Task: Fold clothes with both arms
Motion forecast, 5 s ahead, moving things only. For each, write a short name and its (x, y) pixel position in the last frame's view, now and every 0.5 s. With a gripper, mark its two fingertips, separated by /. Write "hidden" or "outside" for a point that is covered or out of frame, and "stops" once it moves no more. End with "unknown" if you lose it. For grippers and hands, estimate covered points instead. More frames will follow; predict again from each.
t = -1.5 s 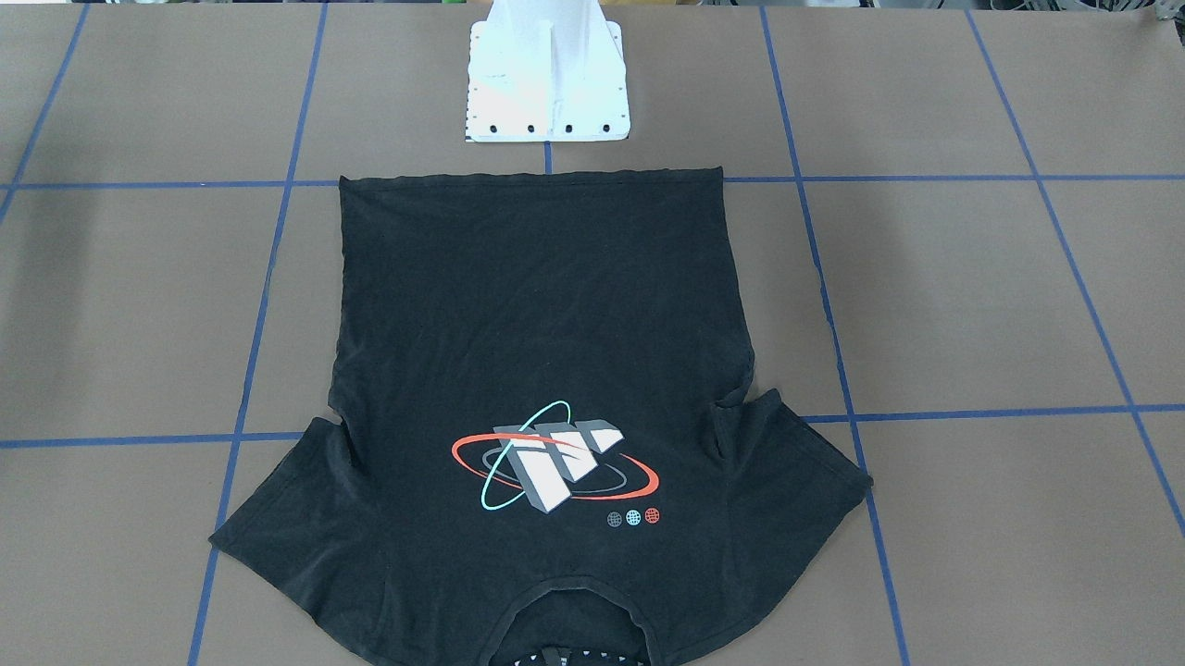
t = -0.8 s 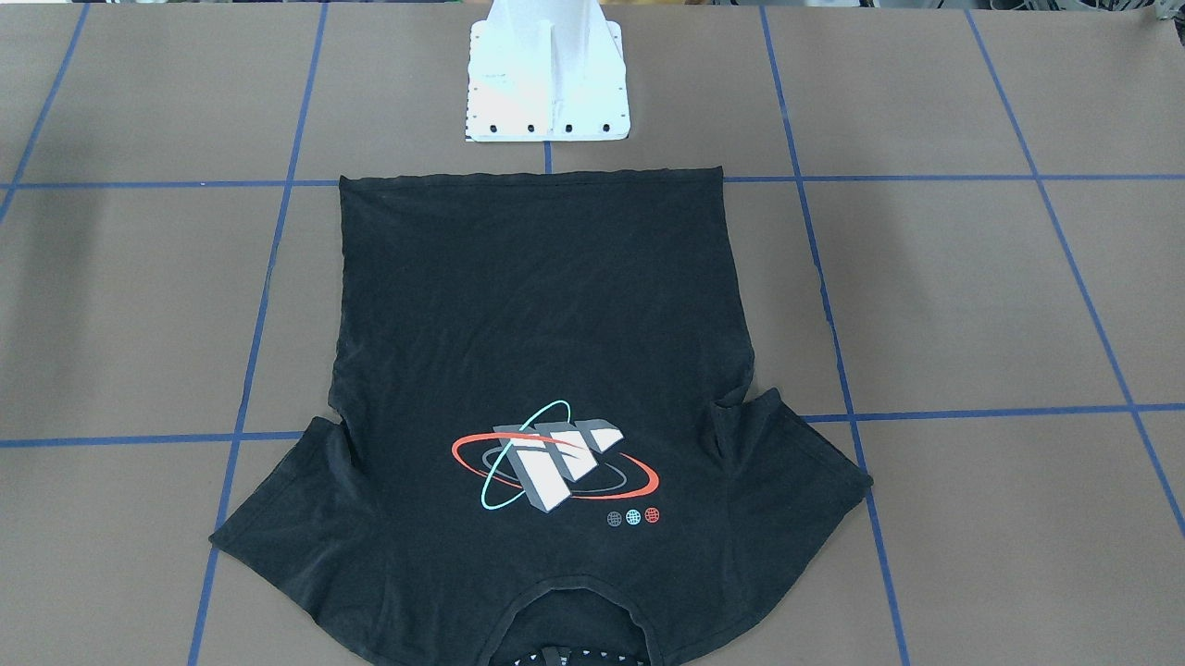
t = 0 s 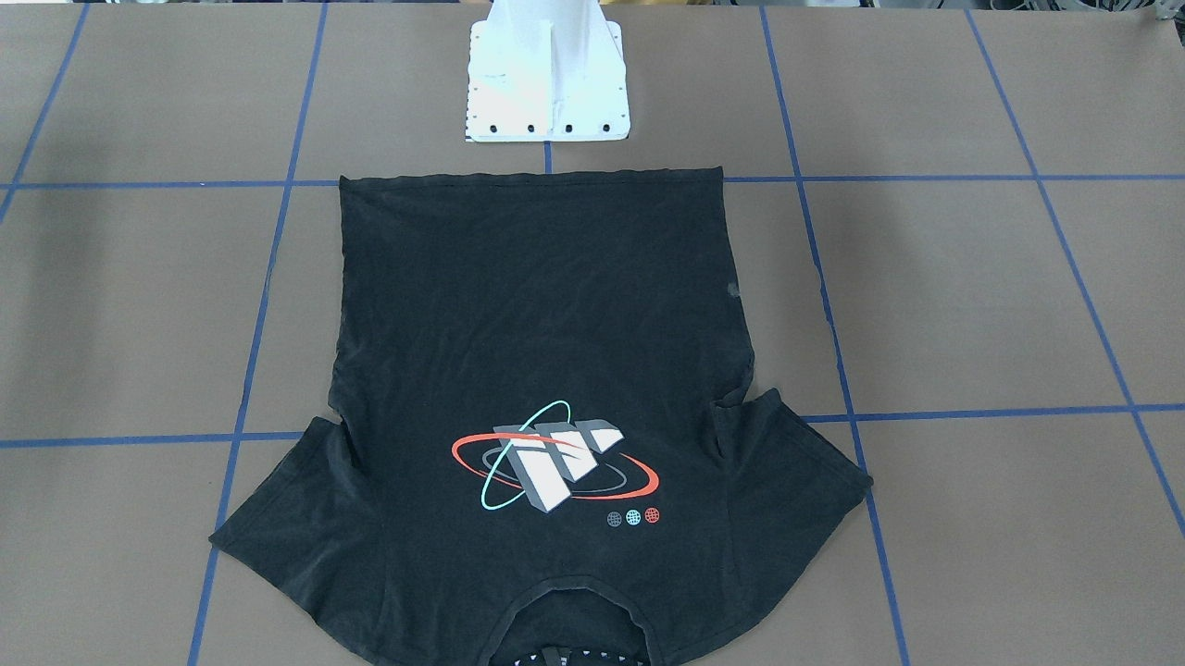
robot's right gripper: outside outside outside outside (134, 455)/(57, 474) (254, 539)/(188, 538) (260, 544)/(204, 541) (253, 546)/(206, 543) (241, 552)/(210, 549) (227, 553)/(225, 553) (305, 531)/(304, 531)

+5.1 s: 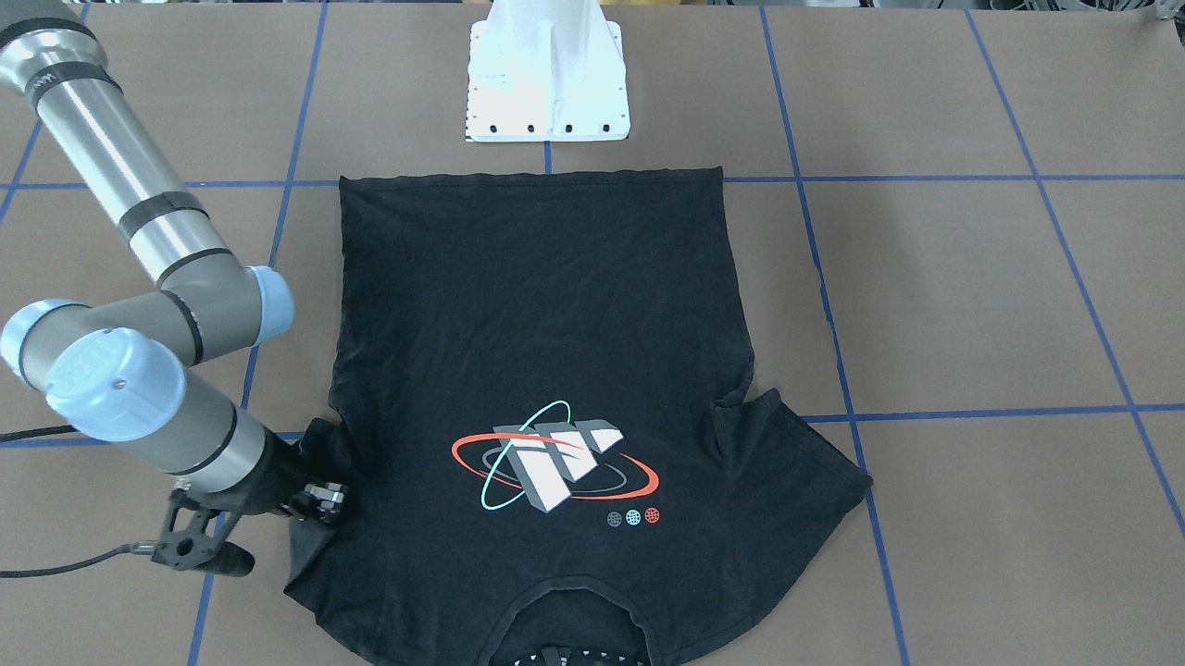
robot's left gripper: outside outside outside/(1178, 272) (1111, 378)/(1035, 357) (985, 460)/(919, 439) (929, 482)/(874, 462) (891, 490)/(849, 474) (874, 488)/(843, 476) (850, 484)/(850, 484) (766, 471)/(766, 471) (688, 480)/(688, 480)
robot's right gripper: (331, 524)/(331, 524) (407, 532)/(406, 532) (445, 534)/(439, 533) (476, 488)/(425, 481) (389, 381)/(328, 381) (376, 366)/(316, 367) stops

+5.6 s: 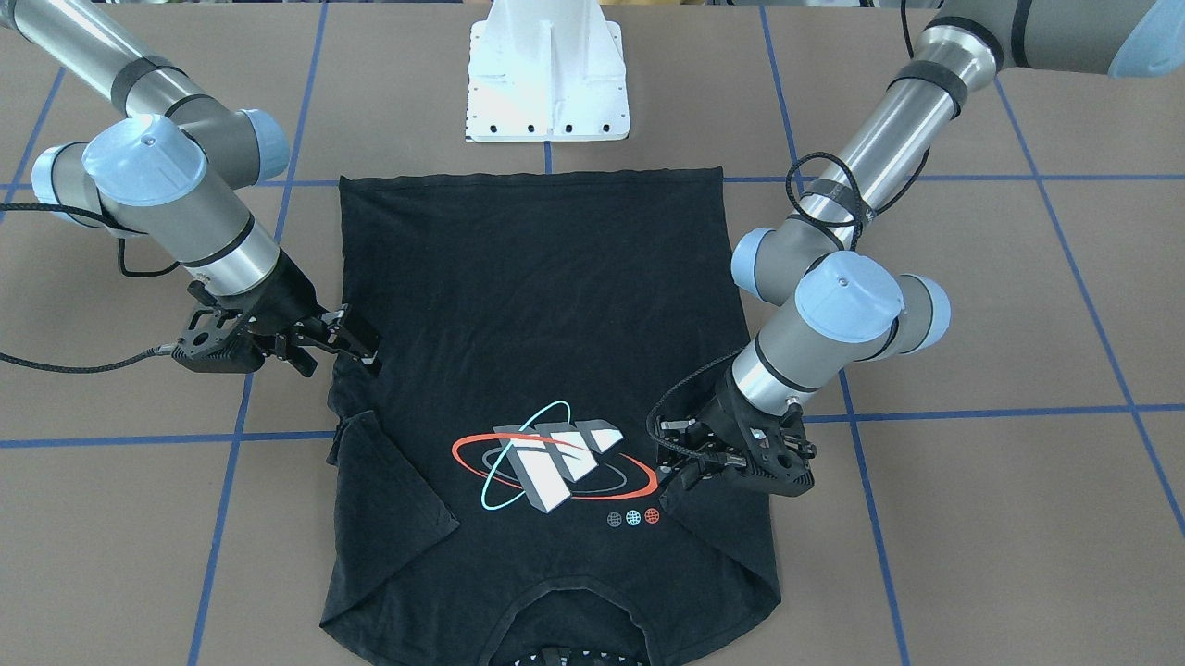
robot's left gripper: (681, 485)/(659, 481) (697, 450)/(643, 436) (728, 407)/(672, 387) (737, 412)/(679, 392) (741, 418)/(682, 399) (742, 419)/(684, 400) (747, 419)/(689, 401) (760, 373)/(708, 360) (768, 242)/(727, 238) (741, 183)/(709, 187) (730, 176)/(705, 180)
robot's right gripper: (376, 374)/(316, 373) (384, 347)/(329, 341) (345, 242)/(299, 231) (357, 197)/(316, 182) (359, 192)/(320, 178) (360, 188)/(325, 175) (351, 183)/(345, 181) (354, 170)/(354, 170) stops

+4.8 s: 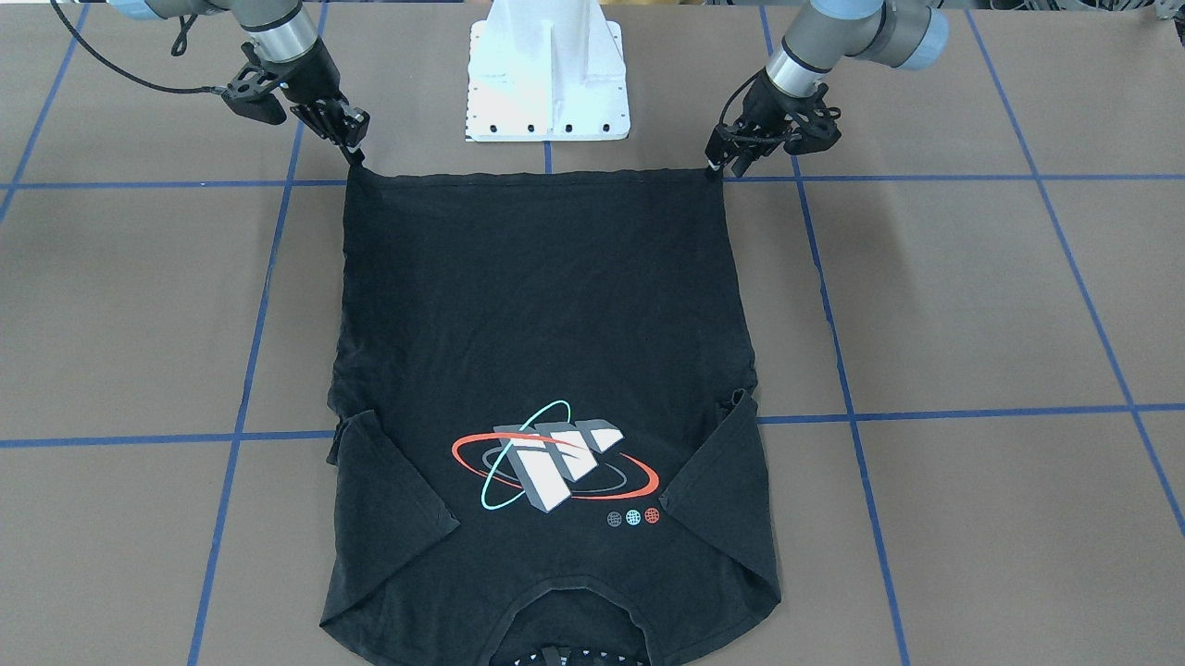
black printed T-shirt: (546, 424) (546, 424) (547, 422) (547, 419) (548, 417) (550, 381) (550, 392) (551, 418) (552, 444) (552, 454) (552, 463)
robot's left gripper: (732, 178)/(707, 182) (724, 175)/(707, 178) (720, 173)/(708, 175) (717, 173)/(711, 174) (713, 151)/(712, 151) (711, 87)/(710, 87) (714, 112)/(713, 111) (740, 196)/(739, 196) (774, 293)/(774, 293) (789, 381)/(788, 381) (788, 424)/(787, 424)
robot's right gripper: (359, 165)/(359, 165) (360, 165)/(360, 165) (360, 165)/(360, 165) (360, 165)/(360, 165) (357, 153)/(356, 153) (340, 99)/(339, 99) (341, 112)/(341, 112) (340, 205)/(340, 205) (297, 305)/(297, 304) (285, 378)/(285, 378) (284, 403)/(284, 403)

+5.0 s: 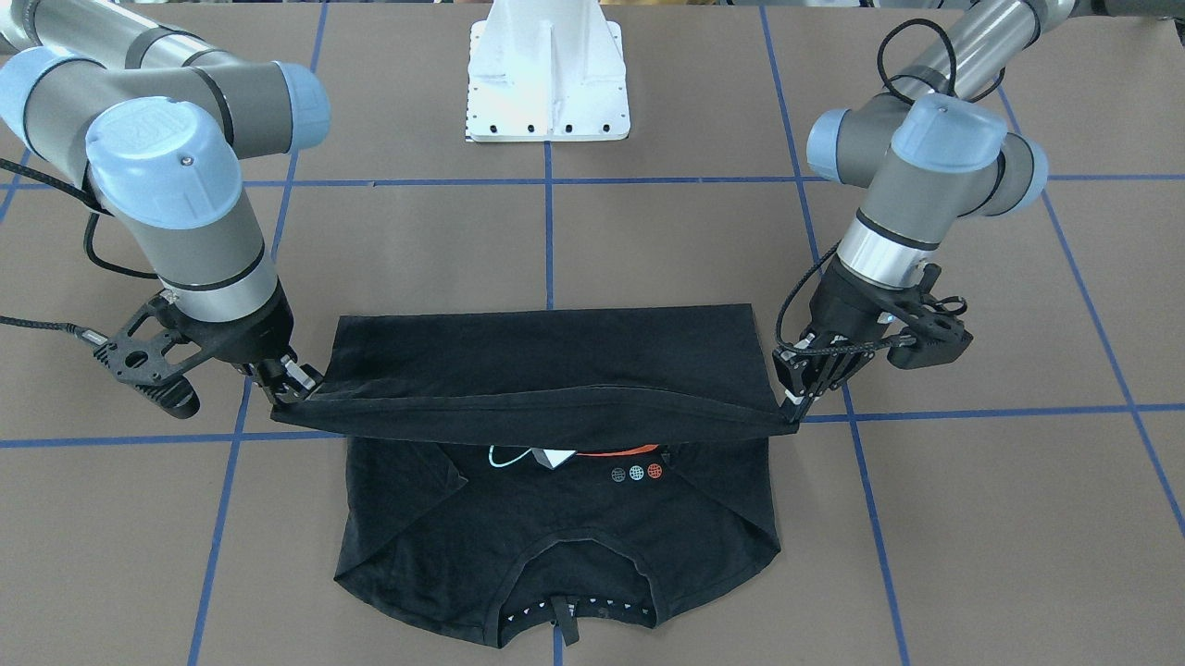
robot's left gripper: (789, 419)/(788, 419) (789, 461)/(788, 461) (802, 484)/(802, 484) (807, 494)/(807, 495) (804, 498)/(802, 499) (811, 501)/(800, 505) (825, 508)/(806, 514) (829, 507)/(810, 514) stops
robot's right gripper: (285, 402)/(284, 401) (291, 441)/(291, 441) (293, 467)/(292, 467) (293, 479)/(293, 479) (296, 484)/(295, 484) (318, 503)/(285, 481) (328, 475)/(292, 446) (338, 370)/(312, 344) (367, 342)/(343, 319) (380, 335)/(356, 313) (376, 338)/(356, 320)

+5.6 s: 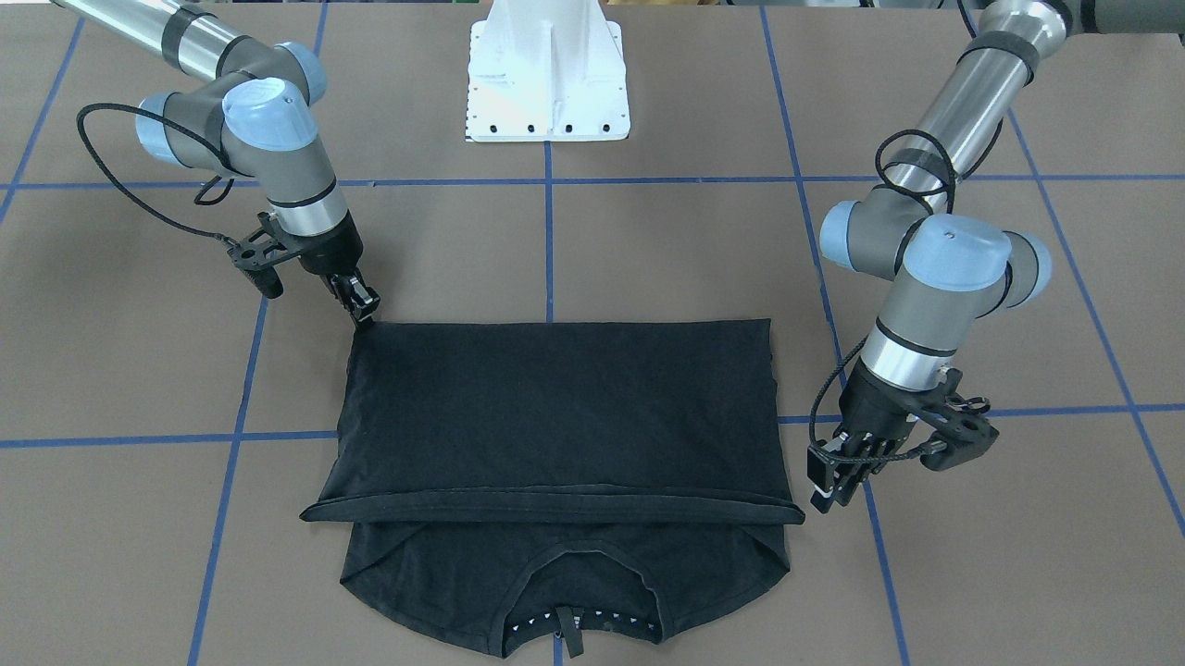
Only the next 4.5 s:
black printed T-shirt: (563, 477) (534, 419) (504, 360) (475, 301) (474, 300) (474, 300) (480, 305) (492, 314) (505, 324) (511, 329)
robot's left gripper: (836, 503)/(818, 509) (829, 499)/(810, 505) (807, 458)/(788, 461) (807, 388)/(786, 390) (730, 314)/(704, 315) (714, 292)/(687, 295) (711, 289)/(688, 291) (692, 282)/(692, 282) (709, 302)/(709, 302) (733, 458)/(733, 458)
robot's right gripper: (366, 329)/(366, 329) (350, 277)/(349, 277) (382, 127)/(381, 126) (397, 88)/(383, 78) (404, 124)/(370, 98) (409, 133)/(373, 109) (410, 135)/(375, 112) (409, 141)/(374, 117) (407, 144)/(373, 120) (407, 149)/(373, 126)

